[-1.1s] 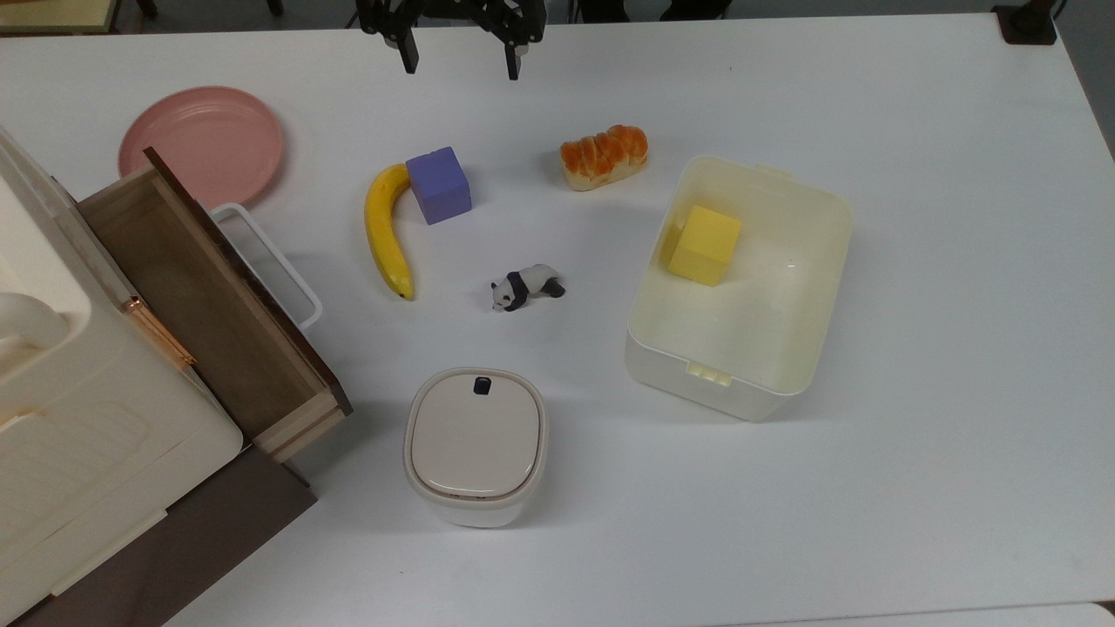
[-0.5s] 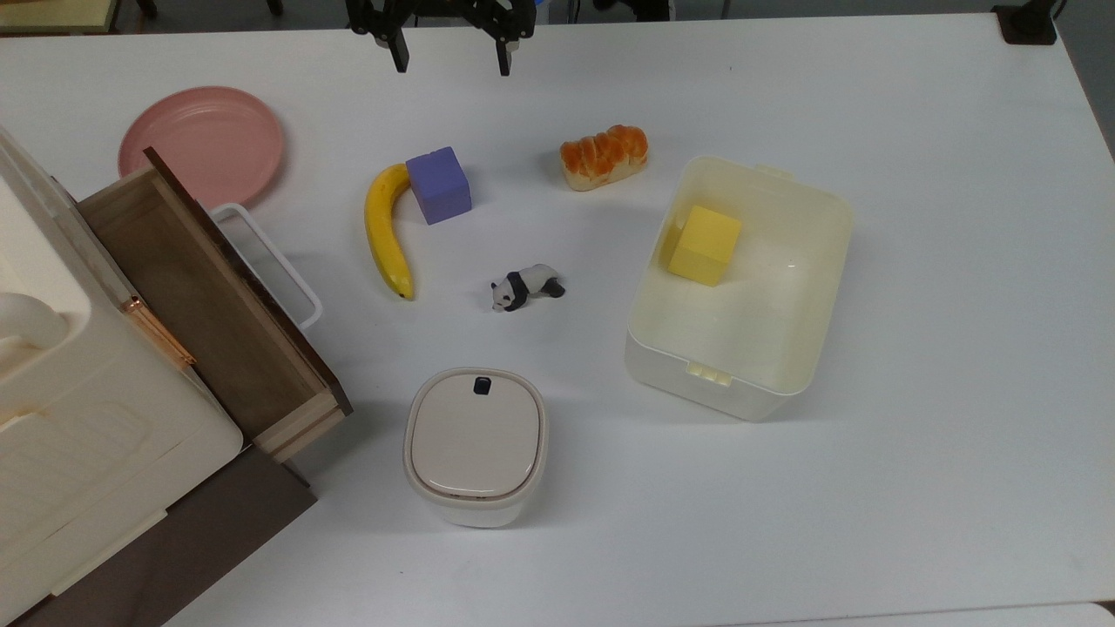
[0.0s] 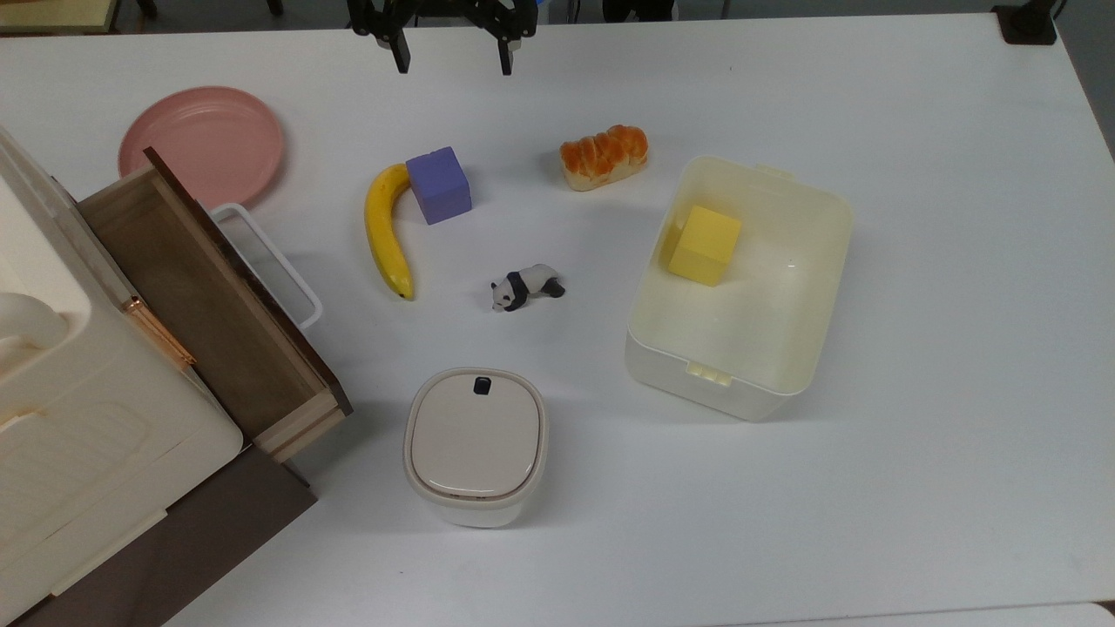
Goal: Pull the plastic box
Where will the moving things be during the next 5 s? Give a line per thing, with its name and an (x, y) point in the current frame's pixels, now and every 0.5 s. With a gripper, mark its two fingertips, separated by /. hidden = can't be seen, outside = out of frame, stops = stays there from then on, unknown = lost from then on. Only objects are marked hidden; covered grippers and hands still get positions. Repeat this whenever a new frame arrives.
translucent plastic box: (739, 287) (739, 287) (739, 287) (739, 287) (739, 287) (739, 287) (739, 287) (739, 287) (739, 287) (722, 282) (682, 267)
yellow cube: (704, 246) (704, 246) (704, 246) (704, 246) (704, 246) (704, 246) (704, 246) (704, 246) (704, 246) (690, 240) (654, 227)
gripper: (411, 68)/(504, 70) (419, 75)/(512, 63) (418, 84)/(508, 56) (432, 110)/(504, 62) (553, 190)/(597, 131) (622, 244)/(651, 184) (681, 261)/(706, 202) (690, 289)/(719, 231) (678, 293)/(703, 236) (645, 279)/(670, 223) (604, 261)/(630, 206)

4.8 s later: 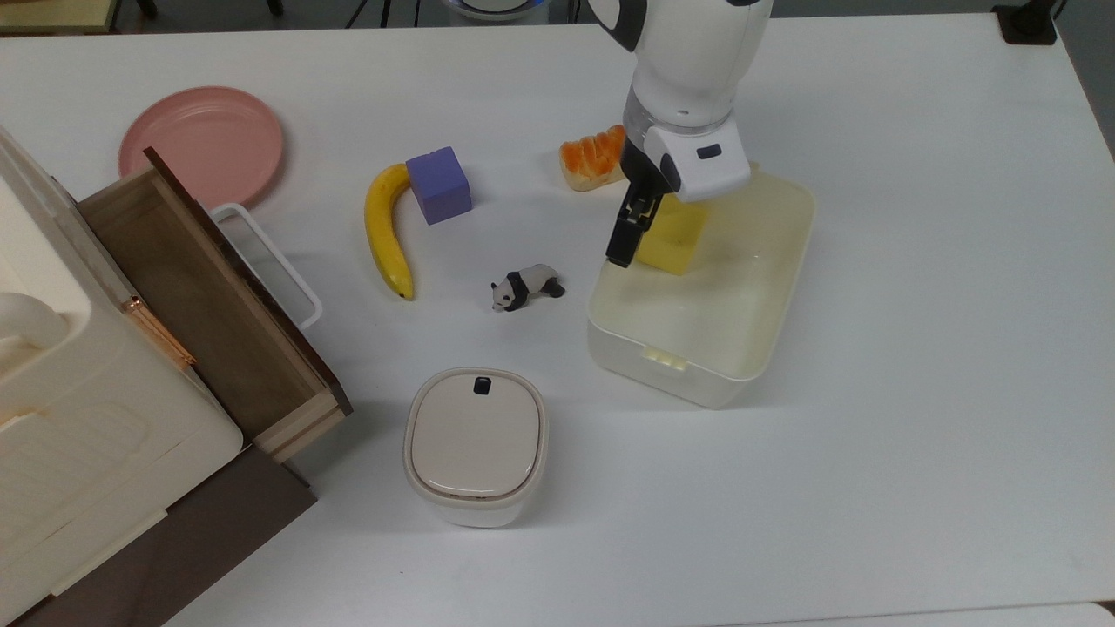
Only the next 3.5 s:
translucent plastic box: (700, 275) (656, 256) (642, 251) stops
yellow cube: (671, 233) (630, 218) (619, 213) stops
gripper: (621, 264)/(647, 208) (581, 258)/(606, 201) (564, 247)/(595, 193) (532, 151)/(603, 128) (395, 58)/(488, 63) (372, 44)/(467, 46) (441, 55)/(535, 49) (438, 56)/(533, 51)

